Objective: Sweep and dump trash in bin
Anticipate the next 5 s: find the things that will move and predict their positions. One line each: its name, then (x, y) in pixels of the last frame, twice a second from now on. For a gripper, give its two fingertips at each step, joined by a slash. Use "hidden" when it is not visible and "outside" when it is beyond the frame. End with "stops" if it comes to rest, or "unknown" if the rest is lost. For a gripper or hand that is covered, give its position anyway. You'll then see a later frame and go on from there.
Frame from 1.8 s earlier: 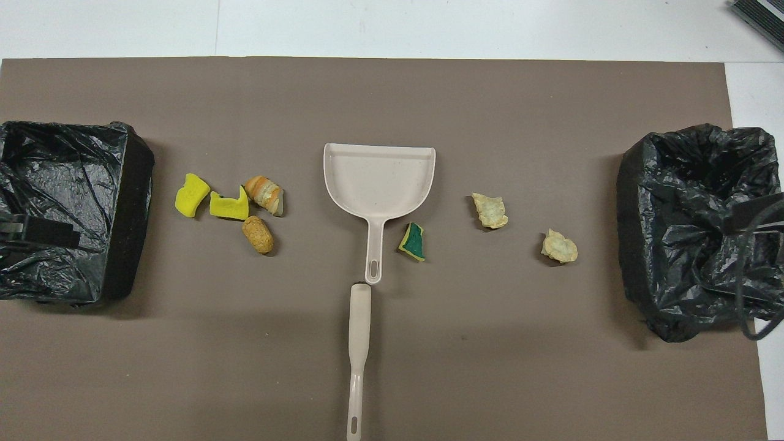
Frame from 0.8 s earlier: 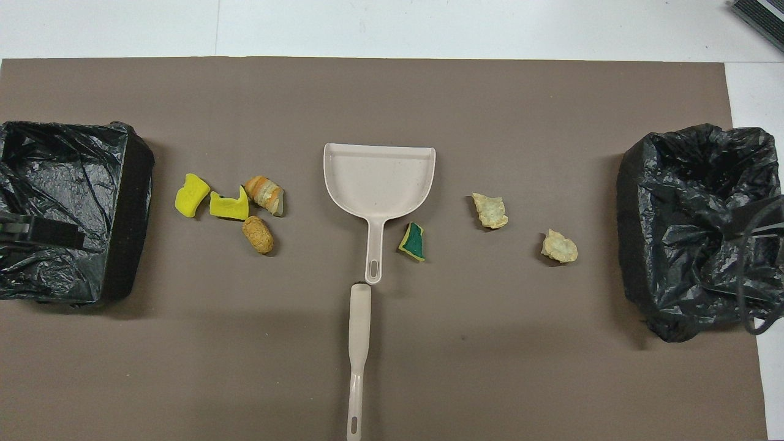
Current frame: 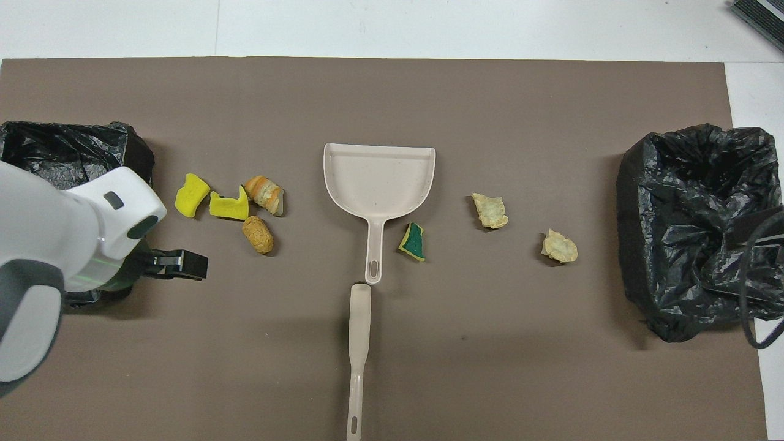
beige dustpan: (379, 191) (379, 191) (379, 191) (379, 191) (379, 191) (379, 191) (387, 194) (394, 195) (389, 193) (379, 217) (360, 243)
beige hand brush: (358, 355) (358, 355) (358, 355) (358, 355) (357, 356) (348, 361) (303, 354) (247, 339) (169, 279) (175, 230) (198, 230)
yellow sponge chunk: (191, 195) (191, 195) (191, 195) (191, 195) (191, 195) (191, 195) (191, 195) (191, 195) (191, 195) (191, 195) (218, 193)
robot's left gripper: (196, 271)/(134, 270) (279, 320)/(222, 318) (344, 366)/(294, 359) (372, 395)/(324, 389) (364, 395)/(335, 392) (350, 397)/(337, 395) (319, 401)/(305, 399) (253, 380)/(238, 380) (174, 310)/(159, 314) (181, 264)/(167, 266) (203, 264)/(190, 265)
robot's right gripper: outside/(732, 241) (780, 249)/(705, 247) (638, 216)/(575, 220) (494, 217)/(441, 213) (421, 233)/(375, 225) (395, 241)/(354, 234) (383, 238)/(367, 236) (398, 238)/(382, 237) (429, 230)/(413, 236) (438, 233)/(429, 247) (417, 248)/(412, 263)

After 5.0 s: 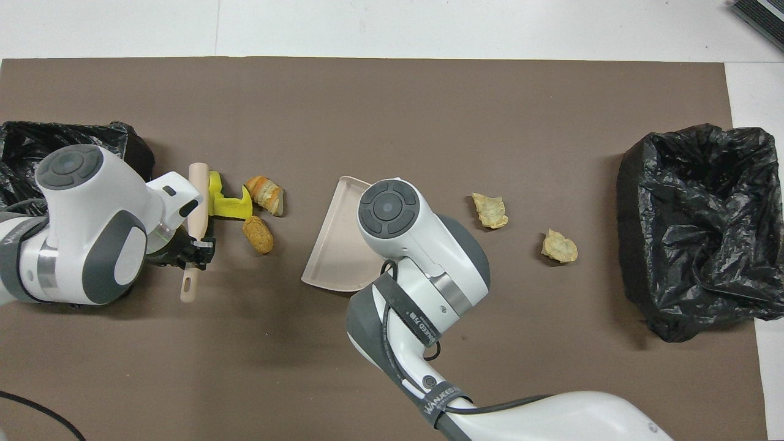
beige dustpan: (360, 243) (354, 243) (353, 243) (353, 243) (353, 243) (353, 243) (353, 243) (353, 244) (355, 245) (383, 249) (390, 250)
beige hand brush: (195, 229) (237, 239) (276, 239) (301, 257) (253, 268) (253, 286) (287, 291) (276, 270) (240, 217) (242, 184) (259, 207)
yellow sponge chunk: (214, 192) (260, 203) (302, 207) (337, 234) (349, 242) (350, 243) (351, 244) (354, 247) (357, 250) hidden hidden
notched yellow sponge piece: (233, 205) (282, 206) (319, 207) (348, 235) hidden hidden hidden hidden hidden hidden hidden
striped croissant piece: (265, 195) (295, 184) (311, 171) (307, 173) (305, 174) (305, 174) (305, 174) (305, 174) (305, 174) (305, 174) (317, 187)
brown oval bread roll: (257, 234) (271, 242) (287, 253) (286, 262) (284, 260) (286, 258) (309, 255) (334, 256) (340, 258) (364, 266) (370, 268)
robot's left gripper: (198, 263)/(185, 264) (242, 275)/(230, 275) (268, 271)/(255, 268) (293, 297)/(282, 292) (240, 306)/(227, 304) (243, 326)/(230, 327) (299, 326)/(286, 326) (273, 315)/(260, 313) (218, 264)/(206, 258) (223, 217)/(212, 211) (235, 229)/(225, 223)
robot's right gripper: (416, 249)/(411, 264) (414, 245)/(410, 260) (411, 246)/(407, 261) (411, 246)/(407, 261) (412, 246)/(408, 261) (413, 247)/(409, 262) (414, 248)/(410, 263) (415, 249)/(411, 264) (416, 250)/(412, 264) (444, 246)/(442, 262) (446, 245)/(444, 261)

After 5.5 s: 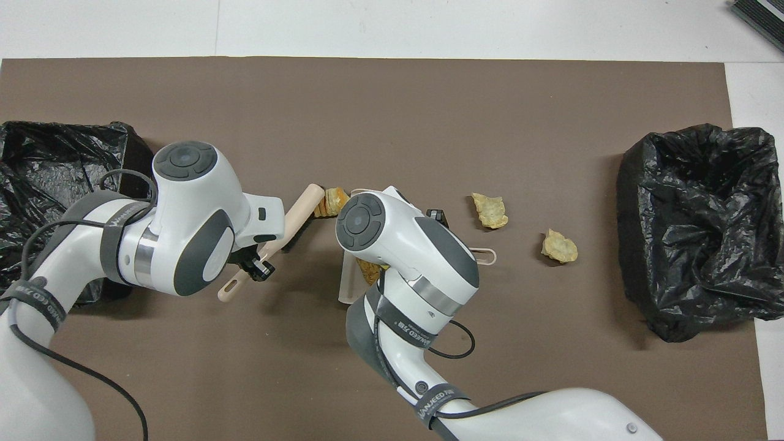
beige dustpan: (390, 250) (386, 246) (389, 236) (413, 204) (468, 177) (552, 166) (662, 180) (747, 217) (762, 244) (769, 248) (778, 244)
beige hand brush: (277, 239) (301, 275) (271, 273) (279, 297) (328, 332) (359, 351) (364, 355) stops
yellow sponge chunk: hidden hidden (401, 245) (435, 212) (492, 188) (581, 181) (697, 196) (772, 216) hidden (774, 265) (780, 276)
notched yellow sponge piece: hidden hidden hidden (439, 192) (479, 184) (563, 177) (677, 190) (753, 208) hidden (772, 246) hidden
striped croissant piece: (331, 202) hidden (374, 212) (400, 179) (453, 151) (537, 139) (650, 151) (739, 188) (745, 217) (710, 223) (676, 227)
brown oval bread roll: (370, 268) (366, 264) (369, 254) (397, 223) (449, 200) (533, 194) (650, 210) (744, 245) (738, 271) (698, 276) (697, 276)
robot's left gripper: (255, 273)/(246, 266) (281, 308)/(272, 299) (257, 310)/(244, 305) (272, 338)/(257, 338) (340, 368)/(326, 368) (368, 390)/(355, 391) (372, 389)/(359, 390) (367, 353)/(321, 365) (283, 304)/(235, 312) (199, 291)/(150, 292) (129, 267)/(75, 261)
robot's right gripper: (446, 245)/(445, 261) (441, 241)/(439, 256) (444, 233)/(442, 248) (472, 203)/(470, 218) (533, 180)/(530, 197) (619, 171)/(617, 189) (759, 188)/(756, 207) outside outside outside outside

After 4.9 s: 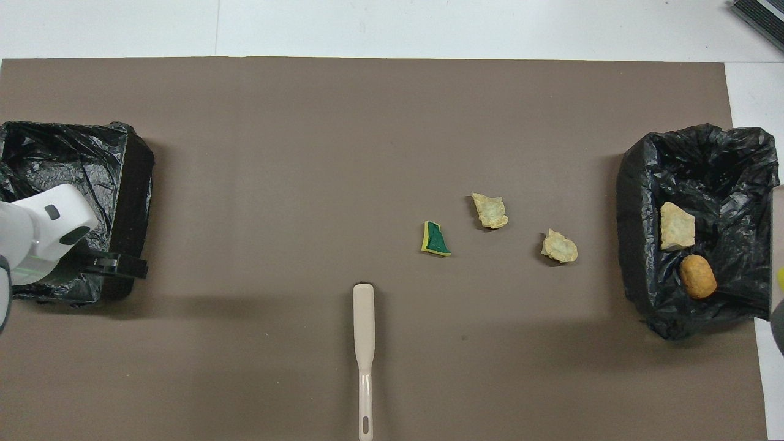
beige dustpan: (779, 249) (774, 237) (766, 233) (692, 219) (623, 211) (559, 194) (503, 181) (451, 168) (415, 160) (398, 155) (396, 159)
robot's left gripper: (143, 271)/(91, 267) (83, 256)/(19, 248) (43, 230)/outside (54, 226)/outside (54, 226)/outside stops
robot's right gripper: outside outside outside outside (712, 218)/(707, 238) (626, 233)/(615, 248) (548, 235)/(532, 244) (474, 235)/(456, 236) (418, 220)/(401, 220) (402, 207)/(387, 206) (412, 198)/(370, 195)

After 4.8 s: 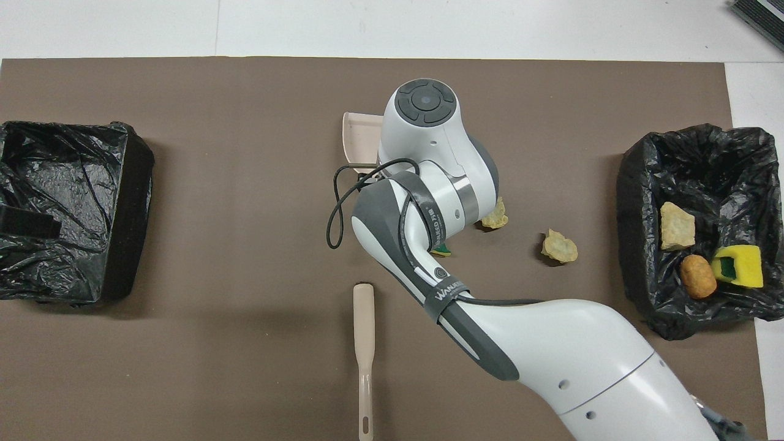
beige dustpan: (396, 159) (396, 159) (396, 159) (396, 159) (396, 159) (396, 159) (396, 159) (396, 159) (368, 153) (328, 147) (296, 195)
beige hand brush: (364, 355) (364, 355) (364, 355) (364, 355) (364, 355) (364, 355) (365, 355) (380, 343) (453, 323) (518, 287) (552, 276)
robot's left gripper: (50, 228)/outside (50, 228)/outside (53, 228)/outside (161, 169)/(96, 164) (295, 160)/(240, 163) (387, 171)/(340, 180) (410, 212)/(365, 213) (401, 214)/(373, 213) (370, 210)/(355, 209) (290, 205)/(275, 197) (211, 235)/(203, 219)
robot's right gripper: (406, 204)/(378, 202) (423, 203)/(374, 199) (434, 265)/(382, 265) (421, 345)/(371, 345) (395, 390)/(352, 391) (388, 388)/(357, 389) (375, 395)/(363, 395) (386, 378)/(373, 378) (454, 366)/(440, 364) (526, 324)/(512, 322) (563, 312)/(548, 311)

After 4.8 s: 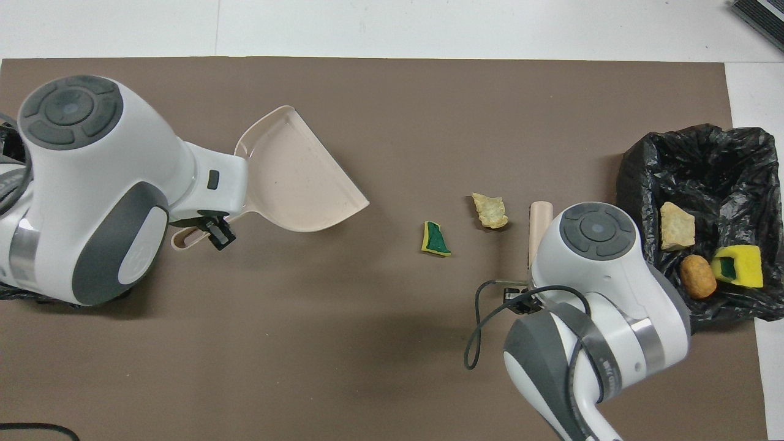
beige dustpan: (288, 179) (309, 223) (336, 244) (345, 244) (349, 244) (347, 244) (346, 241) (344, 236) stops
beige hand brush: (538, 277) (577, 274) (588, 281) (537, 271) (473, 270) (417, 273) (437, 251) (501, 214) (480, 218) (419, 247) (399, 257)
green and yellow sponge wedge: (435, 240) (435, 240) (435, 240) (435, 240) (412, 243) (368, 253) (346, 259) (345, 253) (342, 252) (337, 257) (335, 258)
pale yellow bread scrap: (490, 211) (490, 211) (490, 211) (472, 202) (453, 195) (444, 193) (445, 192) (445, 192) (424, 197) (373, 209) (342, 214)
pale yellow bread scrap: hidden (559, 247) (559, 247) (506, 236) (443, 233) (388, 243) (367, 247) (363, 239) (359, 236) (352, 240) (347, 241)
robot's left gripper: (221, 229)/(210, 215) (234, 252)/(228, 236) (268, 271)/(264, 256) (285, 276)/(279, 261) stops
robot's right gripper: (546, 315)/(532, 313) (586, 310)/(572, 309) (595, 314)/(581, 312) (545, 300)/(532, 301) (486, 298)/(474, 299) (409, 319)/(397, 321) (449, 282)/(436, 283) (519, 243)/(506, 245) (498, 241)/(486, 243) (413, 286)/(401, 290) (409, 289)/(397, 293)

